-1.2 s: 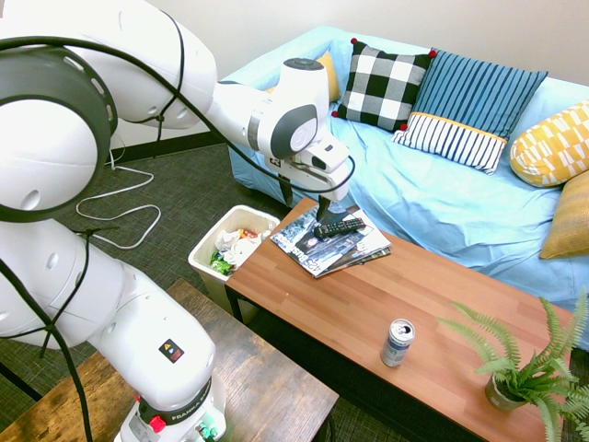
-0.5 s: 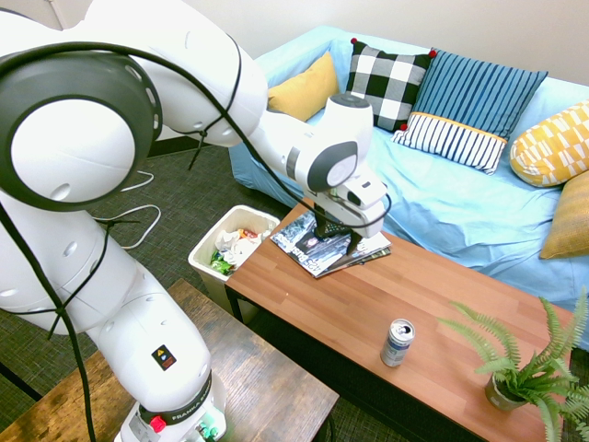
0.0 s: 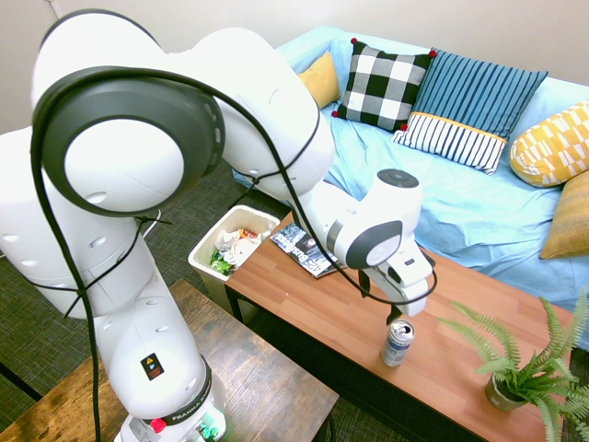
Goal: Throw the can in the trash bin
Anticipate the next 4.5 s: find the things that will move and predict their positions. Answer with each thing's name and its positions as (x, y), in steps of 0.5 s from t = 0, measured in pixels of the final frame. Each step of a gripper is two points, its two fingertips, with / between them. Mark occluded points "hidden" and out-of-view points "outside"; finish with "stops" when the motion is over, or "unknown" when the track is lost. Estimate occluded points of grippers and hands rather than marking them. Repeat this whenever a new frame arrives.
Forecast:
silver and blue drink can: (398, 343) (398, 343) (398, 343) (398, 343) (398, 343) (397, 302) (332, 202) (272, 159) (242, 168) (233, 195)
gripper: (391, 323)/(369, 298) (406, 345)/(386, 317) (402, 351)/(385, 323) (403, 357)/(386, 330) (402, 359)/(386, 334) (406, 345)/(396, 330) (357, 204)/(345, 196) (270, 158)/(259, 154) (247, 172)/(236, 169) (241, 199)/(230, 196)

